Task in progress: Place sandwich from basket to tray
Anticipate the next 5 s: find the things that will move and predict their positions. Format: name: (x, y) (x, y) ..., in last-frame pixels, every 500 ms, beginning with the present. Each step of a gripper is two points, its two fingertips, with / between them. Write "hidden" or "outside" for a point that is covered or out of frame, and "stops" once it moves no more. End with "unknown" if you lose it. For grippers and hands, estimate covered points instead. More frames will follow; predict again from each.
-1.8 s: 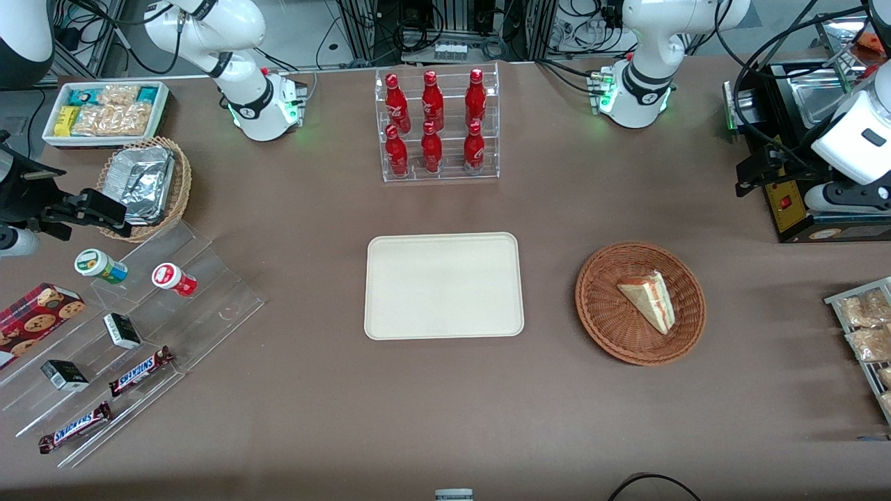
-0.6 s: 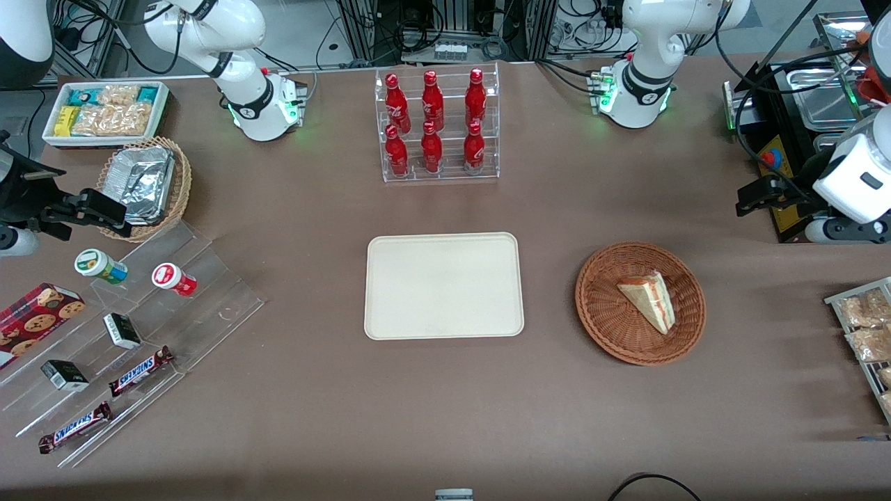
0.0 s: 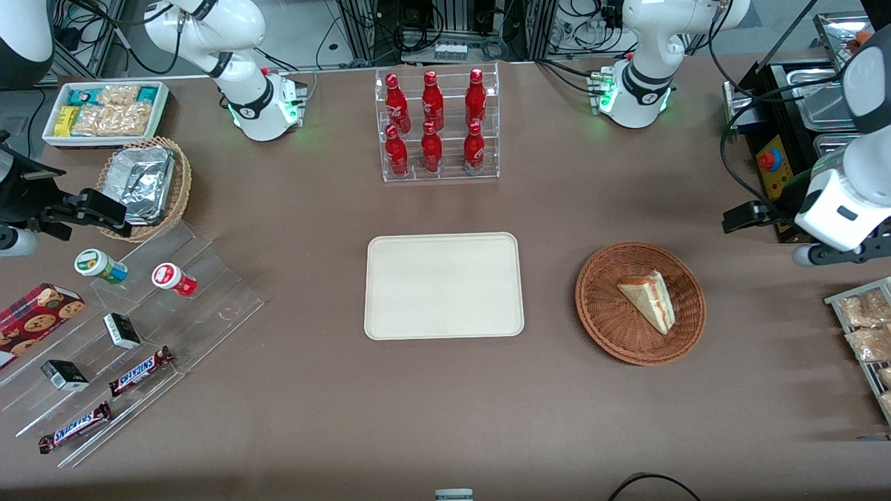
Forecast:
gripper: (726, 228)/(777, 221) (710, 245)/(758, 237) (698, 259)/(741, 248) (678, 275)/(718, 260) (659, 288)/(695, 272) (649, 294)/(682, 278) (647, 295)/(678, 276) (637, 292)/(668, 272) (634, 292)/(664, 274) (639, 290)/(656, 280) (645, 289)/(651, 286)

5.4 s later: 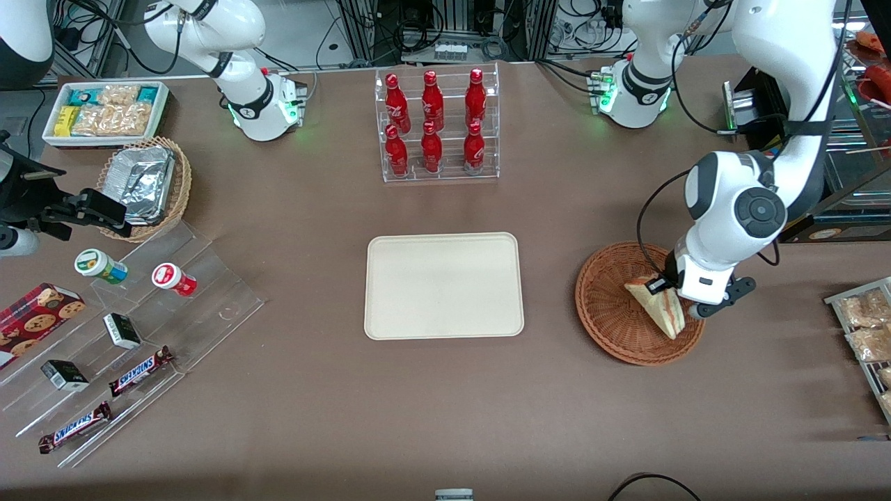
triangular sandwich: (659, 305) (639, 304) (590, 300) (535, 300) (487, 302) (476, 301) stops
gripper: (656, 289)/(660, 286) (641, 288)/(646, 285) (588, 275)/(594, 275) (528, 277)/(534, 278) (490, 284)/(495, 285) (478, 281)/(483, 282) (474, 280)/(483, 281) (461, 277)/(496, 281) (460, 279)/(497, 283) (459, 287)/(498, 290) (475, 297)/(518, 298)

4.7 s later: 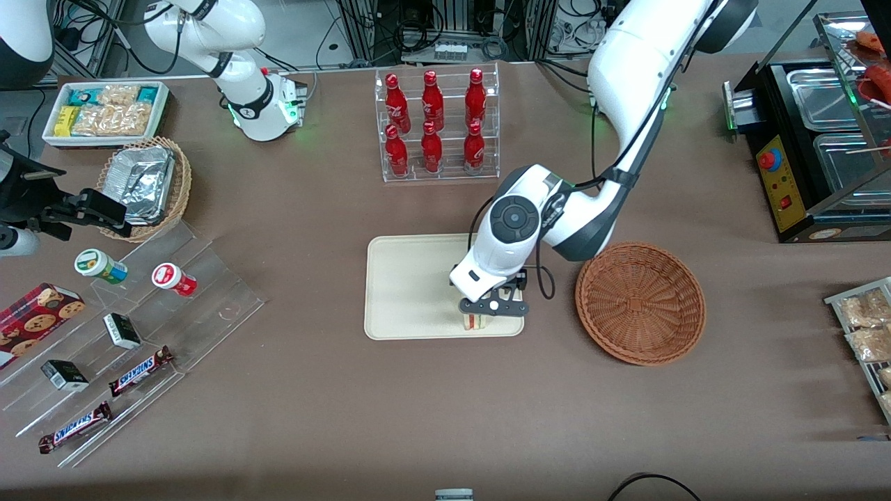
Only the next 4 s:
gripper: (465, 289)/(505, 290) (490, 307)/(533, 306) (563, 321)/(610, 317) (647, 324)/(696, 315) (720, 301)/(770, 286) (748, 252)/(801, 238) (740, 227)/(794, 214) (745, 207)/(801, 197) (737, 206)/(791, 197)

